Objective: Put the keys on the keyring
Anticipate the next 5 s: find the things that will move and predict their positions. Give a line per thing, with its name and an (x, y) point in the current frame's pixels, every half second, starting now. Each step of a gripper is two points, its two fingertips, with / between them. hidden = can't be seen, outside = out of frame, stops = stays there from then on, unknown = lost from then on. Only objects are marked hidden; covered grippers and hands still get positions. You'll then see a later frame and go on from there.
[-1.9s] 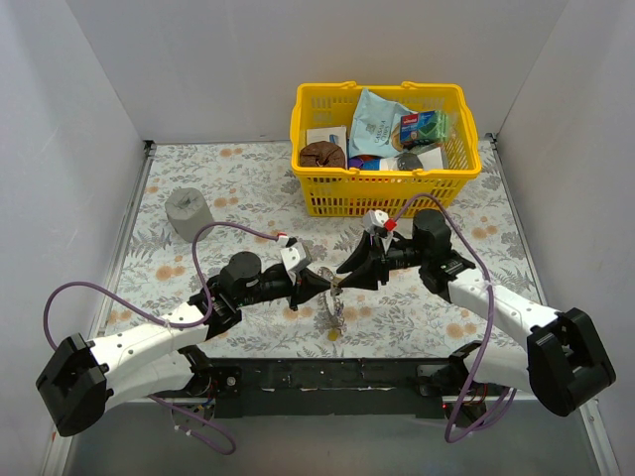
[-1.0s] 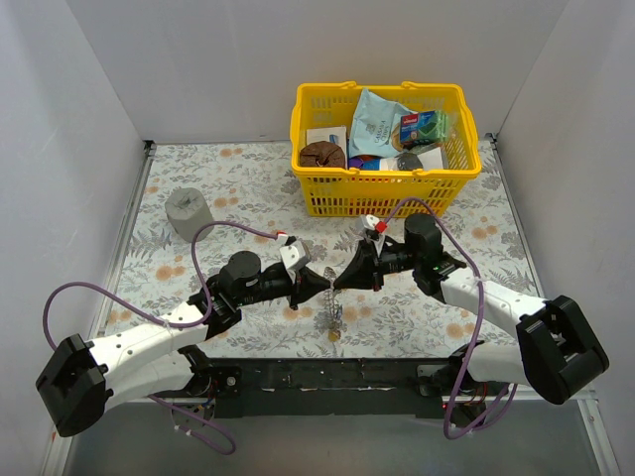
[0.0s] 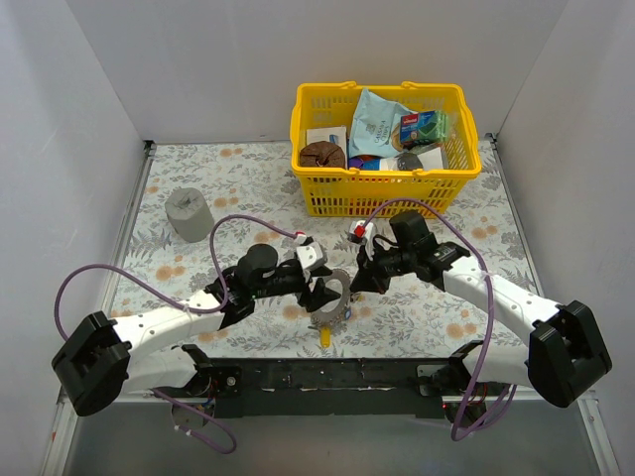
robot's left gripper: (332, 274)/(341, 295) (344, 284)/(347, 301) (349, 293)/(350, 295) (351, 291)/(351, 292) (339, 291)/(339, 293) (336, 289)/(336, 291) (334, 291)/(334, 293) (334, 292)/(334, 294) (334, 293)/(334, 295) (334, 289)/(336, 299) (337, 284)/(340, 303)
robot's right gripper: (349, 288)/(349, 288) (348, 294)/(348, 294) (349, 296)/(349, 296) (349, 295)/(350, 292) (348, 298)/(353, 279) (342, 300)/(343, 286) (340, 301)/(340, 290) (338, 301)/(338, 290) (336, 297)/(336, 297) (337, 295)/(337, 295) (343, 288)/(343, 288)

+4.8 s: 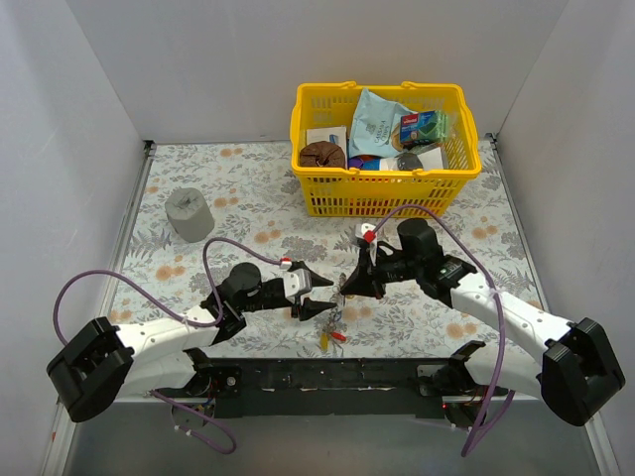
robot's left gripper: (334, 285)/(337, 304) (342, 281)/(344, 301) (350, 288)/(350, 304) (360, 291)/(359, 300) (360, 295)/(360, 299) (361, 294)/(361, 296) (348, 296)/(348, 297) (341, 291)/(342, 293) stops
robot's right gripper: (340, 290)/(340, 290) (349, 291)/(349, 291) (358, 299)/(358, 299) (359, 300)/(359, 300) (359, 299)/(359, 299) (360, 298)/(360, 298) (355, 293)/(361, 277) (353, 300)/(355, 284) (350, 300)/(349, 284) (347, 300)/(346, 291) (346, 298)/(346, 296)

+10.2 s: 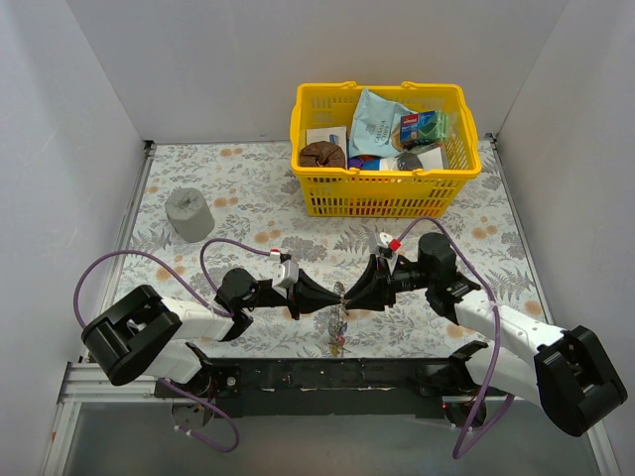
robot's left gripper: (341, 298)/(341, 300) (341, 297)/(341, 299) (340, 298)/(340, 300) (340, 298)/(340, 299) (340, 298)/(340, 300) (340, 298)/(340, 300) (340, 298)/(340, 300) (341, 297)/(341, 299) (341, 298)/(341, 300) (342, 277)/(343, 298) (346, 282)/(346, 301)

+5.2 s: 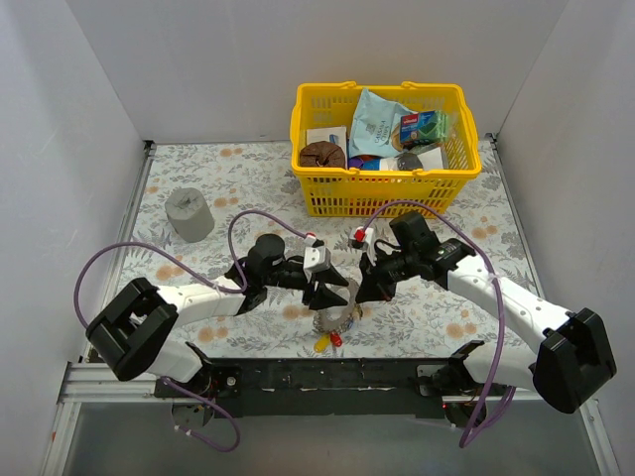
robot's left gripper: (348, 286)/(348, 302) (355, 291)/(354, 299) (358, 294)/(357, 301) (357, 299)/(357, 301) (355, 301)/(355, 302) (343, 304)/(343, 306) (337, 305)/(337, 307) (336, 301)/(337, 303) stops
robot's right gripper: (355, 299)/(355, 299) (356, 303)/(356, 303) (356, 302)/(356, 302) (357, 301)/(357, 301) (355, 297)/(357, 292) (352, 299)/(355, 285) (350, 310)/(350, 299) (346, 309)/(346, 300) (344, 308)/(344, 301) stops

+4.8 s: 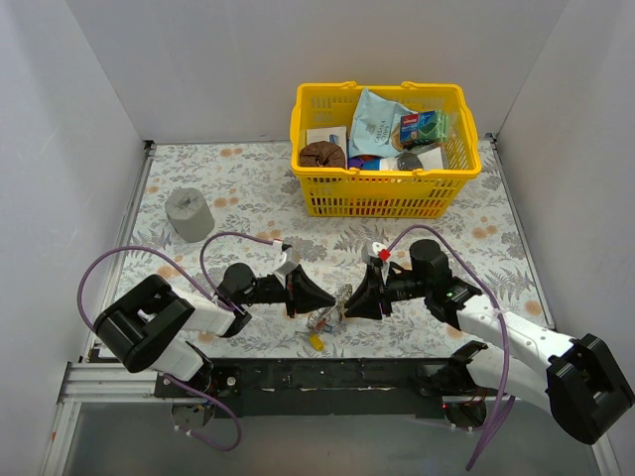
metal keyring with tagged keys: (330, 311) (330, 312) (331, 312) (331, 312) (330, 312) (329, 310) (333, 309) (330, 307) (329, 306) (325, 304) (311, 294)
robot's left gripper: (336, 300)/(336, 302) (336, 300)/(336, 302) (336, 300)/(336, 302) (337, 300)/(337, 302) (337, 298)/(337, 300) (337, 297)/(337, 299) (336, 294)/(336, 295) (333, 291)/(333, 293) (332, 290)/(332, 292) (324, 286)/(325, 288) (305, 275)/(306, 277)
robot's right gripper: (344, 313)/(343, 306) (340, 306)/(340, 305) (340, 307)/(340, 307) (338, 306)/(338, 306) (336, 302)/(336, 302) (333, 298)/(333, 298) (335, 295)/(336, 294) (343, 299)/(347, 284) (344, 304)/(352, 276) stops

